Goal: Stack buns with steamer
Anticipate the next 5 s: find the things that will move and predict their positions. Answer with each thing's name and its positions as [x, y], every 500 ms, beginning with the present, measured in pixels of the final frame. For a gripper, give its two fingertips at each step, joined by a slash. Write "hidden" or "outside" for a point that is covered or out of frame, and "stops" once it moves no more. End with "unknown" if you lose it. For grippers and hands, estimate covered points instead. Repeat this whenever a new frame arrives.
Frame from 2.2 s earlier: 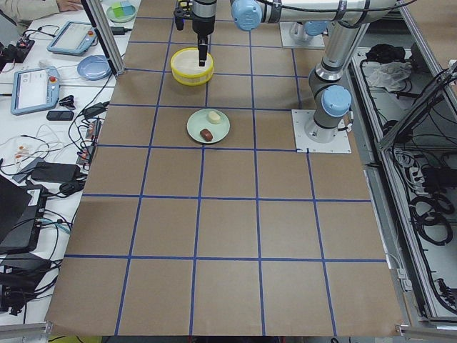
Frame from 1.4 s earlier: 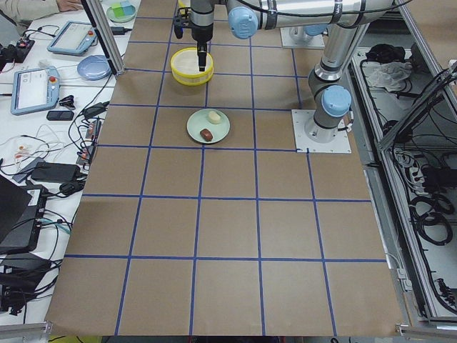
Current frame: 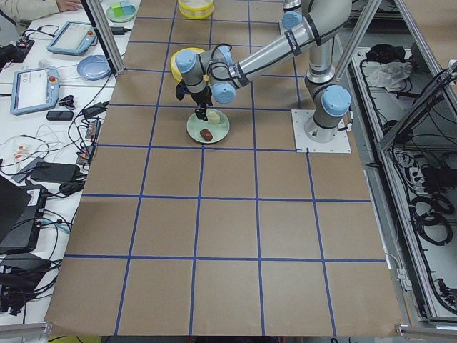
pale cream bun: [214, 116] [214, 117] [214, 118] [210, 114] [193, 93] [176, 72] [179, 66] hidden hidden hidden hidden
yellow steamer tier: [196, 7] [196, 7] [197, 7] [198, 7] [198, 6] [199, 5] [199, 5] [195, 3] [192, 5] [191, 23] [190, 42]
robot's left gripper: [206, 120]/[211, 105] [210, 124]/[213, 111] [213, 124]/[215, 116] [212, 120]/[212, 119] [196, 105]/[196, 104] [178, 75]/[177, 74] [181, 65]/[180, 64] [187, 68]/[187, 67] [189, 70]/[183, 57] [179, 80]/[173, 64] [185, 112]/[186, 97]
robot's right gripper: outside outside outside outside outside outside outside outside outside [193, 12]/[194, 11] [197, 35]/[198, 34]

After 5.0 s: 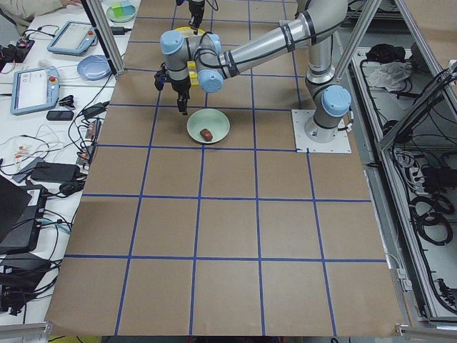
brown bun: [206, 134] [206, 134] [206, 134] [202, 132] [194, 127] [186, 122] [185, 119] [184, 117] [182, 111] [180, 94] [183, 78]
yellow steamer tier: [190, 42] [191, 47] [191, 51] [191, 54] stops
robot's left gripper: [185, 113]/[187, 98] [197, 135]/[203, 120] [202, 138]/[210, 124] [204, 137]/[207, 131] [198, 132]/[199, 130] [187, 124]/[188, 122] [185, 122]/[186, 120] [185, 121]/[186, 120] [182, 113]/[183, 112] [180, 92]/[180, 91] [177, 69]/[177, 67]
robot's right gripper: [197, 35]/[198, 35] [197, 41]/[198, 40] [200, 43]/[200, 42] [201, 45]/[202, 44] [201, 44]/[201, 43] [200, 44]/[201, 43] [200, 44]/[201, 44] [201, 45]/[201, 44] [200, 47]/[203, 43] [195, 42]/[201, 35] [200, 16]/[205, 6]

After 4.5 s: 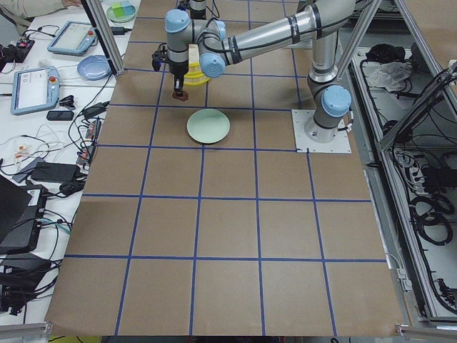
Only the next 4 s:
brown bun: [180, 95] [183, 80] [186, 65] [188, 54] [188, 57] [187, 57] stops
robot's left gripper: [180, 94]/[180, 93] [178, 71]/[177, 69] [183, 52]/[182, 51] [187, 54]/[186, 53] [190, 61]/[184, 49] [190, 62]/[183, 46] [186, 66]/[181, 50] [186, 71]/[183, 56] [199, 75]/[199, 61]
robot's right gripper: [196, 44]/[201, 37] [199, 18]/[204, 9] [216, 1]/outside outside stops

